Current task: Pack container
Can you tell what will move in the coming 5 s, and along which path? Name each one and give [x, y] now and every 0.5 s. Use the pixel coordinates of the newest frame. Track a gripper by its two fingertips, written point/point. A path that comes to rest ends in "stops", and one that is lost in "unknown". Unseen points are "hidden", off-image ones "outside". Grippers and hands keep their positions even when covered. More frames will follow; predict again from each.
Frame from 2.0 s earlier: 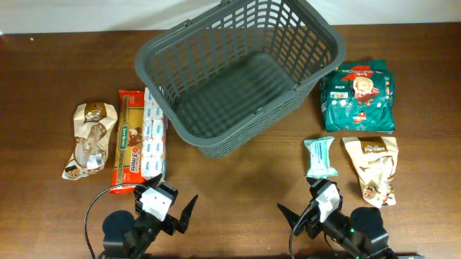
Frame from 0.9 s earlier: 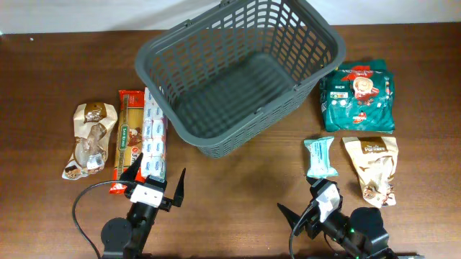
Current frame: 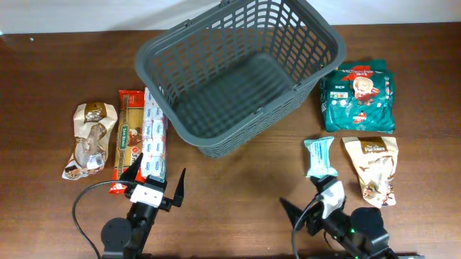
green Nescafe coffee bag: [357, 96] [357, 96] [357, 96] [357, 96] [357, 96] [357, 96] [354, 95] [349, 91] [395, 79] [422, 22] [344, 27]
robot's right gripper: [282, 198]/[310, 178] [321, 162]/[363, 155] [355, 116]/[405, 116] [380, 103]/[418, 116] [393, 77]/[421, 91] [367, 88]/[386, 100] [353, 94]/[370, 101] [361, 97]/[363, 98] [406, 78]/[407, 79] [451, 5]/[453, 5] outside

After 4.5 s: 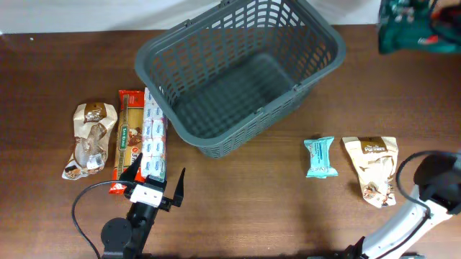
green Nescafe coffee bag: [422, 22] [344, 27] [267, 32] [262, 57] [259, 72] [254, 79] stops
beige and brown snack pouch: [373, 170] [373, 170] [373, 170] [373, 170] [373, 170] [373, 170] [373, 170] [373, 170] [373, 172] [375, 167] [390, 121]
robot's right gripper: [451, 5]/[453, 5] outside [285, 18]/[287, 17] [271, 46]/[273, 45] [264, 44]/[280, 39] [453, 14]/outside [426, 103]/[444, 116] [369, 154]/[390, 162] [366, 170]/[381, 176] [372, 169]/[372, 169] [390, 123]/[390, 123]

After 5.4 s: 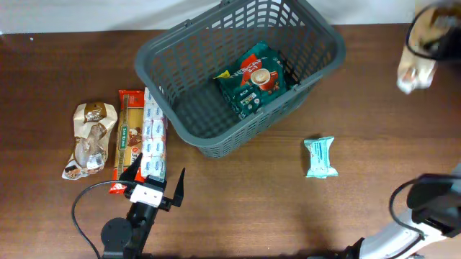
beige and brown snack pouch: [424, 45] [317, 25] [243, 46] [207, 102] [201, 114] stops
small light teal packet: [320, 157] [320, 157] [320, 157] [320, 157] [320, 157] [320, 157] [320, 157] [319, 156] [325, 148] stops
robot's right gripper: [429, 39]/[429, 39] outside [236, 51]/[236, 51] [241, 56]/[262, 37] [430, 14]/outside [358, 113]/[380, 121] [322, 154]/[342, 161] [323, 160]/[324, 160] [339, 132]/[339, 132] [388, 84]/[389, 84] [323, 139]/[342, 144]

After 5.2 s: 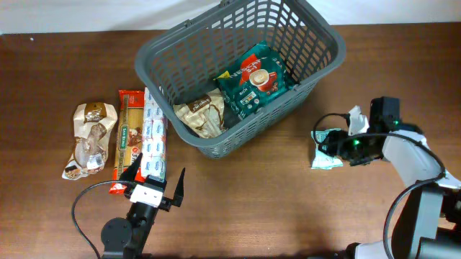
small light teal packet: [326, 148] [326, 148] [313, 110] [299, 70] [259, 59] [228, 87] [226, 104] stops
robot's right gripper: [320, 148]/[339, 153] [325, 157]/[326, 157] [362, 99]/[362, 99] [339, 59]/[339, 59] [265, 73]/[265, 73] [234, 89]/[248, 76] [270, 59]/[287, 50] [296, 41]/[318, 31] [320, 56]/[341, 52] [315, 57]/[337, 52] [276, 67]/[296, 57]

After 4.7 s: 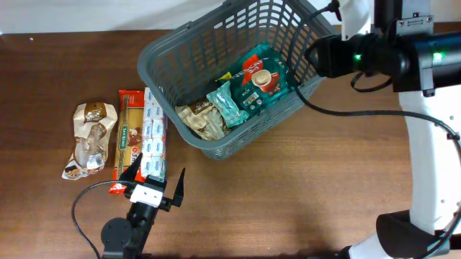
grey plastic basket: [242, 76] [242, 76] [242, 76] [242, 76] [240, 76] [238, 75] [208, 60] [200, 56] stops
green Nescafe coffee bag: [256, 81] [256, 81] [256, 81] [256, 81] [254, 80] [252, 79] [224, 63] [217, 60] stops
beige and brown snack pouch: [204, 117] [204, 117] [204, 117] [204, 117] [204, 117] [203, 117] hidden hidden [192, 108] stops
small light teal packet: [228, 104] [228, 104] [228, 104] [228, 104] hidden hidden hidden hidden [200, 89] stops
robot's right gripper: [306, 55]/[327, 49] [249, 86]/[263, 74] [197, 121]/[209, 101] [179, 120]/[194, 95] [170, 129]/[183, 107] [169, 132]/[177, 120] [168, 115]/[171, 110] [164, 122]/[179, 99] [182, 66]/[204, 45] [278, 5]/[305, 10] outside

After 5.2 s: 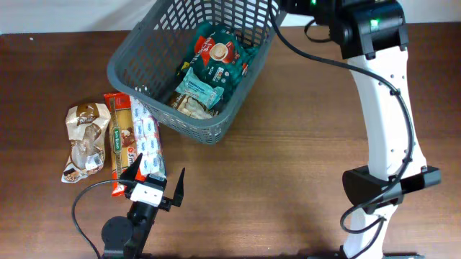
grey plastic basket: [200, 56] [200, 56] [200, 56] [201, 56] [206, 58] [209, 59] [212, 60] stops
green Nescafe coffee bag: [217, 60] [217, 60] [217, 60] [218, 60] [222, 61] [225, 63] [228, 65] [228, 65] [228, 65] [228, 70] [228, 70]
beige and brown snack pouch: [192, 108] [192, 108] [192, 108] [193, 108] [195, 109] [200, 111] [204, 114] [204, 114] [204, 114] [213, 119] [213, 119]
small light teal packet: [200, 89] [200, 89] [200, 89] [200, 89] [204, 90] [207, 92] [210, 94] [210, 94] [210, 94] [215, 101] [215, 101]
robot's right gripper: outside [265, 26]/[286, 34] [254, 38]/[274, 45] [260, 47]/[279, 54] [264, 51]/[283, 57] [277, 48]/[297, 54] [279, 46]/[300, 53] [269, 42]/[291, 48] [273, 52]/[283, 55] [280, 52]/[282, 53] [280, 52]/[282, 52]

